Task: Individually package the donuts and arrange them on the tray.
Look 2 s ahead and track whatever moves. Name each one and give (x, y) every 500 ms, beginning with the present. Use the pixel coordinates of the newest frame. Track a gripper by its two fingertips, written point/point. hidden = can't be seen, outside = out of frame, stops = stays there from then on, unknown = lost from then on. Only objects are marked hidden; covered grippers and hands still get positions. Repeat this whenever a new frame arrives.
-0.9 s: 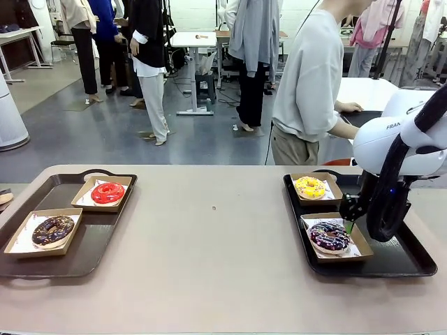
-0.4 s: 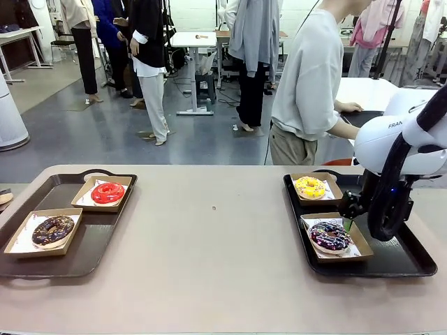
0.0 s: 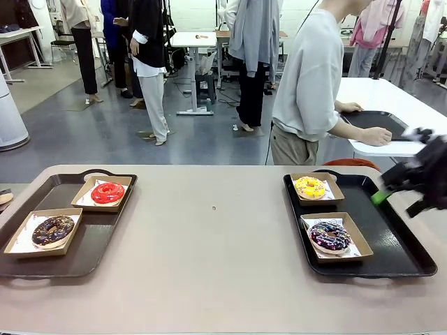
robot's right gripper: (402, 219)/(369, 208) outside outside outside outside

